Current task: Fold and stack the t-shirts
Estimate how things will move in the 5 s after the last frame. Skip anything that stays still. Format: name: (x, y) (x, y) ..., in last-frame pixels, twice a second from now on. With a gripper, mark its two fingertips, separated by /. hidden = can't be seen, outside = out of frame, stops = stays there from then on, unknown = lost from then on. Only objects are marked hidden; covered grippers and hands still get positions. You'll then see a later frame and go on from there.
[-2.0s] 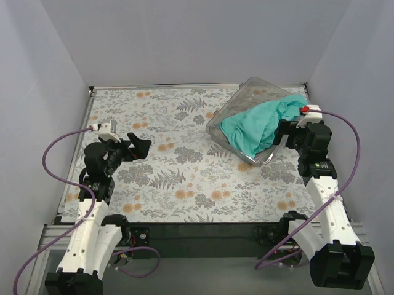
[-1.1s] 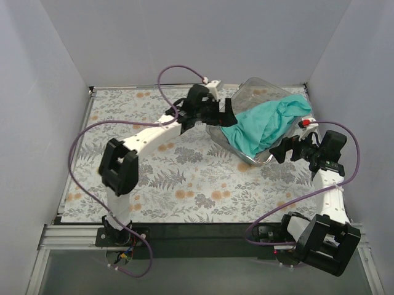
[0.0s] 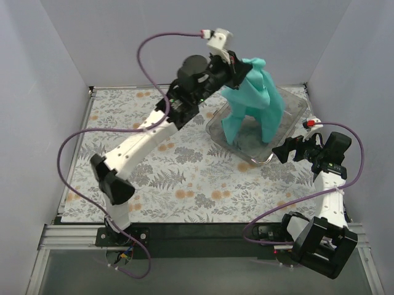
turquoise t-shirt: (254, 100) (198, 128) (187, 171) (187, 175) stops
clear plastic bin: (257, 121) (257, 121) (257, 121) (257, 121) (260, 119) (268, 121) (273, 123) (277, 122) (283, 121) (288, 121) (296, 119)
robot's left gripper: (251, 65)/(253, 66) (217, 43)/(220, 45) (191, 117)/(205, 122) (160, 140)/(183, 144) (152, 153)/(173, 153) (153, 154)/(174, 154) (157, 155)/(178, 155) (156, 156)/(175, 156) (156, 159)/(175, 158) stops
robot's right gripper: (273, 148)/(292, 141) (273, 148)/(292, 141) (271, 150)/(289, 142) (236, 149)/(245, 130) (230, 150)/(232, 140) (258, 159)/(258, 155) (267, 159)/(274, 139) (231, 119)/(249, 113) (240, 123)/(252, 119) (252, 123)/(259, 121) (260, 118)/(268, 116)

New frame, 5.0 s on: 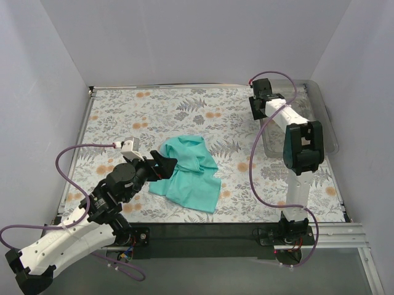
turquoise t-shirt: (187, 175) (187, 175) (187, 175) (187, 173) (185, 168) (180, 161) (179, 157) (179, 156) (179, 151) (179, 146) (181, 149)
robot's left gripper: (157, 160)/(177, 158) (160, 161)/(181, 160) (179, 164)/(198, 161) (190, 165)/(193, 163) (191, 129)/(193, 128) (179, 106)/(182, 106) (175, 100)/(177, 99) (174, 100)/(177, 99) (153, 100)/(155, 100) (90, 89)/(91, 90) (108, 112)/(109, 112)
robot's right gripper: (260, 118)/(269, 115) (246, 108)/(267, 99) (228, 149)/(234, 131) (236, 154)/(243, 137) (234, 157)/(238, 139) (211, 159)/(211, 140) (199, 174)/(204, 160) (193, 180)/(197, 172) (200, 128)/(201, 126) (245, 68)/(247, 65) (240, 83)/(240, 80)

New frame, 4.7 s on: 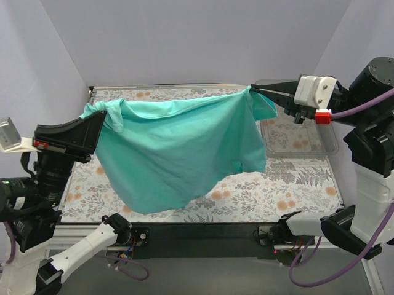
turquoise t-shirt: (179, 144) (183, 152) (188, 160) (190, 165) (192, 166) (196, 169) (200, 171) (200, 171) (202, 168) (206, 159) (207, 156)
robot's left gripper: (103, 106)/(104, 107) (135, 148)/(136, 146) (127, 154)/(130, 149) (124, 143)/(137, 128) (145, 177)/(156, 162) (144, 185)/(155, 169) (137, 176)/(150, 161) (130, 155)/(145, 143) (139, 152)/(148, 146) (140, 142)/(142, 141) (128, 136)/(138, 127)
robot's right gripper: (247, 85)/(248, 82) (200, 101)/(200, 99) (199, 101)/(209, 90) (223, 144)/(226, 127) (249, 204)/(244, 190) (244, 198)/(243, 196) (258, 202)/(254, 191) (224, 124)/(231, 114) (221, 124)/(229, 117) (224, 120)/(225, 119) (230, 112)/(233, 110)

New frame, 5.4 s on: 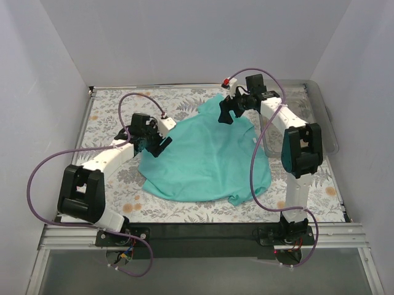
robot's left gripper: (155, 139)/(164, 149) (158, 139)/(161, 143) (154, 137)/(156, 139) (139, 123)/(141, 124) (144, 136)/(145, 136) (145, 135)/(147, 135) (145, 141)/(147, 141) (144, 145)/(145, 145) (143, 147)/(145, 147) stops
robot's right gripper: (219, 120)/(228, 110) (219, 126)/(228, 115) (219, 126)/(228, 115) (215, 101)/(227, 94) (217, 98)/(228, 96) (220, 100)/(230, 100) (230, 110)/(231, 109) (230, 128)/(232, 128) (228, 104)/(237, 101) (226, 111)/(235, 109) (226, 114)/(233, 113)

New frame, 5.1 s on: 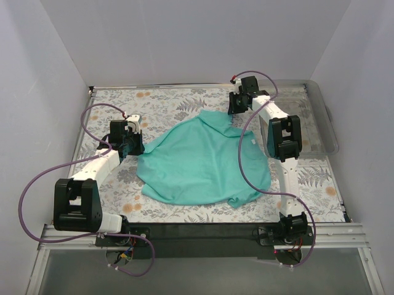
turquoise t-shirt: (205, 162) (205, 160) (203, 147) (195, 120) (199, 141) (202, 163) (197, 160) (188, 151) stops
robot's left gripper: (143, 148)/(145, 149) (143, 148)/(145, 148) (136, 117)/(139, 117) (101, 81)/(104, 82) (39, 104)/(44, 106) (102, 96)/(104, 96) (123, 119)/(125, 119) (119, 112)/(121, 112) (122, 113)/(124, 112) (119, 117)/(121, 117) (117, 117)/(119, 117)
robot's right gripper: (228, 114)/(232, 113) (229, 113)/(230, 113) (229, 74)/(230, 73) (265, 31)/(266, 28) (347, 8)/(352, 4) (259, 39)/(260, 37) (213, 87)/(214, 86) (217, 79)/(218, 78) (218, 85)/(219, 84) (221, 90)/(222, 89) (222, 95)/(223, 94)

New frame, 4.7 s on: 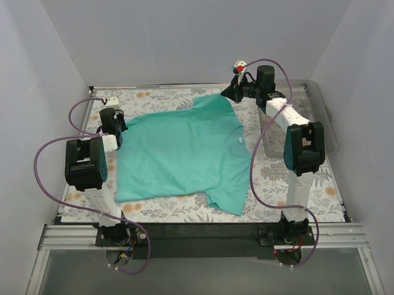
turquoise t-shirt: (187, 154) (187, 154) (187, 155) (187, 157) (187, 158) (187, 159) (186, 160) stops
robot's left gripper: (119, 121)/(121, 120) (116, 118)/(118, 118) (116, 119)/(118, 118) (116, 123)/(118, 123) (115, 123)/(117, 122) (115, 123)/(117, 122) (114, 123)/(116, 123) (114, 123)/(116, 123) (114, 124)/(116, 124) (114, 127)/(116, 127) (115, 130)/(117, 130)
robot's right gripper: (221, 93)/(222, 92) (224, 96)/(224, 95) (227, 100)/(228, 99) (229, 101)/(230, 100) (230, 103)/(230, 102) (230, 106)/(230, 105) (230, 108)/(230, 107) (230, 114)/(231, 113) (231, 118)/(231, 117) stops

